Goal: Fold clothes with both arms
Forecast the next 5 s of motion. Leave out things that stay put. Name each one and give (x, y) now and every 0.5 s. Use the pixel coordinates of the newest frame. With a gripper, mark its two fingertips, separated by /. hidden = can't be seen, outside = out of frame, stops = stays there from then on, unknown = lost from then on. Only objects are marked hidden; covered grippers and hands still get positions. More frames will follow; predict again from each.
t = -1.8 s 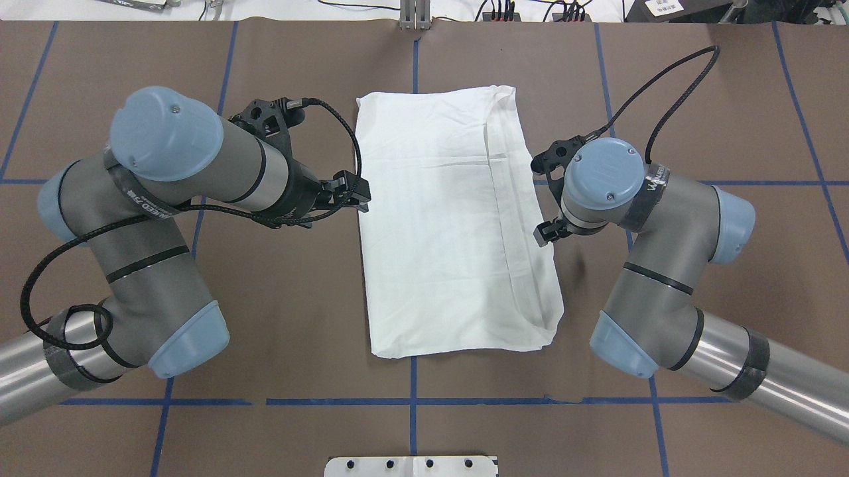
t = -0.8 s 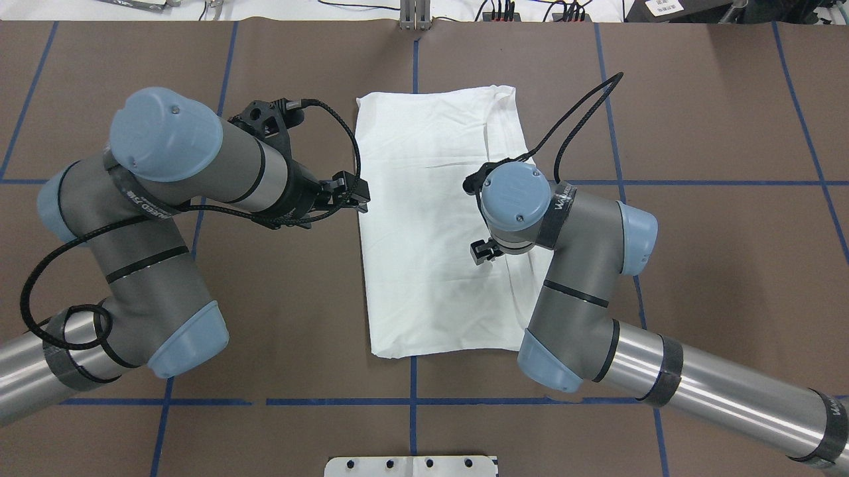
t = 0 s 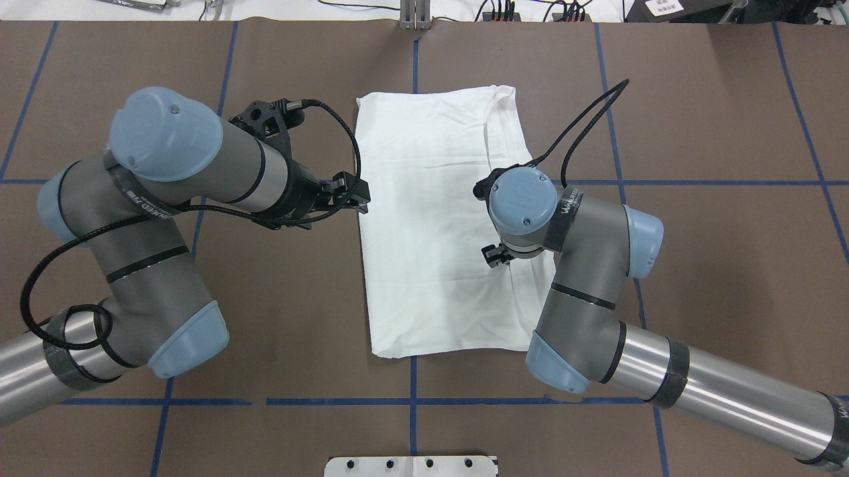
robot's left gripper: (312, 221)/(363, 207) (312, 222)/(363, 207) (313, 224)/(364, 210) (314, 226)/(365, 211) (315, 228)/(367, 214) (320, 235)/(372, 219) (348, 303)/(398, 281) (355, 352)/(402, 332) (371, 350)/(411, 332) (375, 348)/(409, 334) (380, 347)/(407, 335)
robot's right gripper: (506, 259)/(544, 242) (513, 254)/(543, 241) (519, 250)/(549, 236) (530, 248)/(560, 234) (559, 240)/(591, 226) (551, 233)/(591, 216) (533, 235)/(584, 218) (531, 238)/(585, 226) stops

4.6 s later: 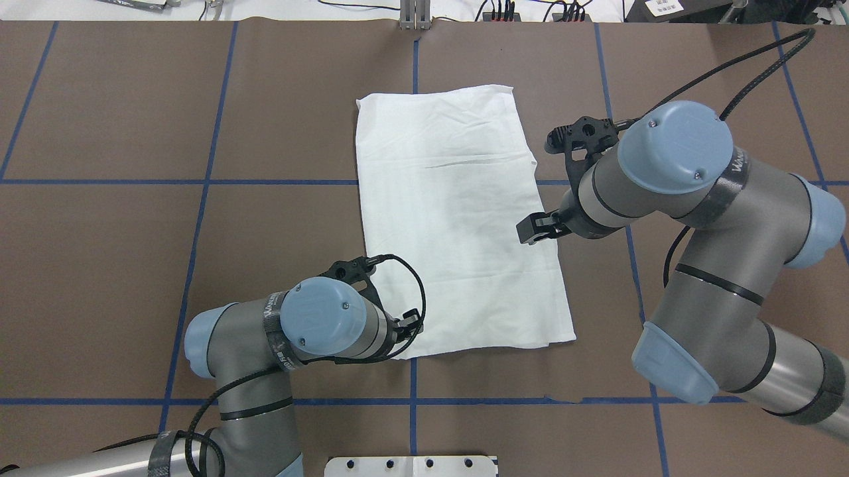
robot's left gripper: (376, 348)/(408, 334) (380, 347)/(407, 335) (387, 345)/(403, 338) (392, 340)/(393, 339) (386, 338)/(387, 337) stops
robot's right gripper: (531, 239)/(585, 227) (532, 239)/(586, 228) (533, 239)/(587, 228) (530, 239)/(585, 232) (503, 265)/(559, 272) (479, 305)/(531, 326) (491, 313)/(538, 339) (497, 321)/(544, 346) (497, 328)/(543, 353) stops

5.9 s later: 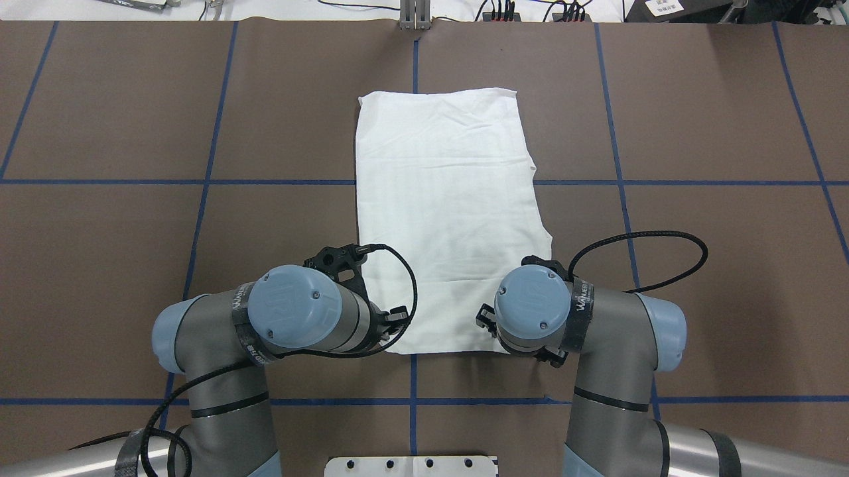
white T-shirt: (451, 225) (452, 226) (453, 226) (452, 228) (446, 243) (431, 289) (421, 293) (423, 262) (418, 244) (414, 231) (410, 226)
robot's left gripper: (383, 333)/(385, 333) (383, 333)/(385, 333) (383, 333)/(385, 333) (383, 333)/(385, 333) (376, 354)/(378, 354) (352, 419)/(354, 418) (354, 383)/(357, 383) (346, 261)/(348, 260) (350, 196)/(352, 195) (343, 162)/(345, 161) (340, 157)/(341, 156)
robot's right gripper: (499, 333)/(539, 354) (502, 336)/(520, 346) (507, 336)/(513, 339) (504, 331)/(504, 332) (497, 357)/(498, 357) (493, 417)/(494, 417) (483, 361)/(484, 361) (476, 266)/(477, 267) (467, 205)/(468, 205) (453, 178)/(453, 179) (458, 173)/(459, 173)

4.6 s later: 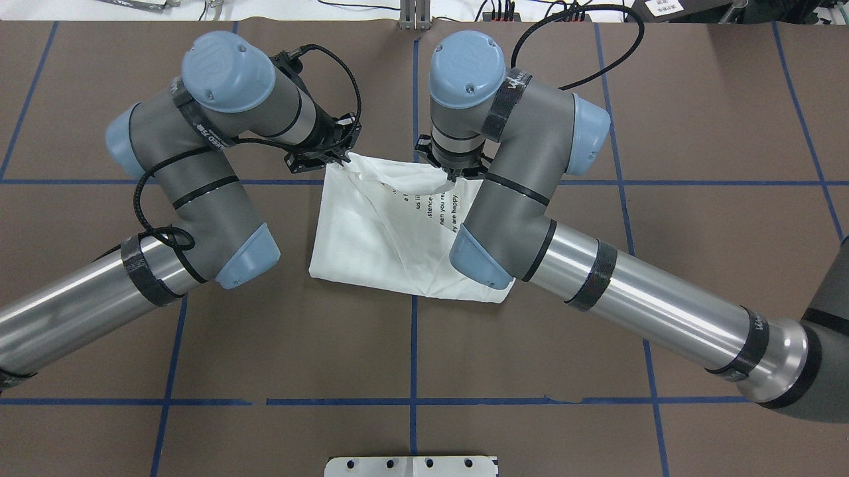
robot's left gripper: (343, 160)/(344, 159) (340, 156)/(341, 155) (337, 145)/(339, 144) (295, 125)/(330, 99) (269, 128)/(312, 102) (246, 135)/(290, 111) (241, 137)/(286, 113) stops
robot's right gripper: (453, 177)/(454, 177) (459, 172)/(460, 172) (453, 164)/(464, 168) (436, 153)/(479, 170) (415, 192)/(464, 203) (400, 250)/(447, 244) (412, 274)/(441, 261) (409, 284)/(436, 268) (408, 295)/(431, 281) (416, 288)/(429, 280) (419, 284)/(431, 276)

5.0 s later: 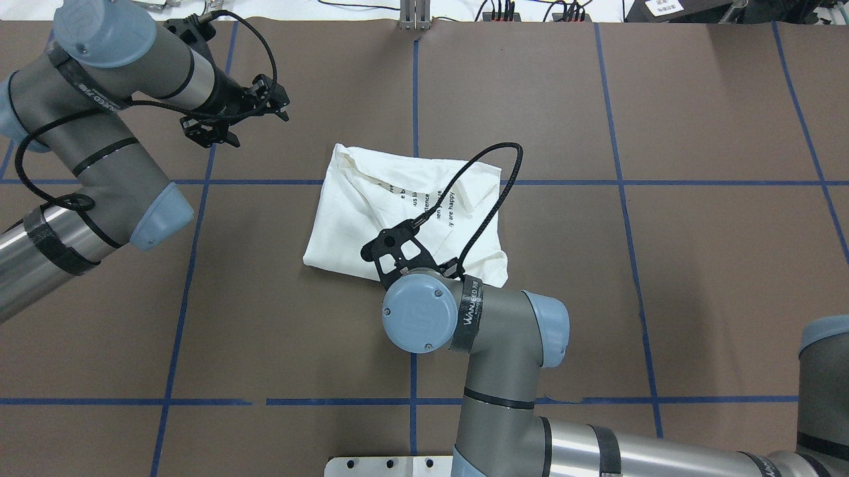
robot's left gripper: (239, 141)/(284, 118) (239, 140)/(284, 117) (244, 139)/(289, 115) (249, 135)/(294, 111) (250, 134)/(295, 111) (249, 134)/(294, 111) (191, 123)/(239, 110) (5, 105)/(62, 113) outside outside outside
robot's right gripper: (419, 284)/(431, 276) (424, 278)/(424, 278) (442, 224)/(442, 224) (487, 162)/(487, 162) (496, 153)/(502, 151) (494, 145)/(529, 132) (568, 101)/(615, 89) (744, 72)/(792, 57) outside outside outside

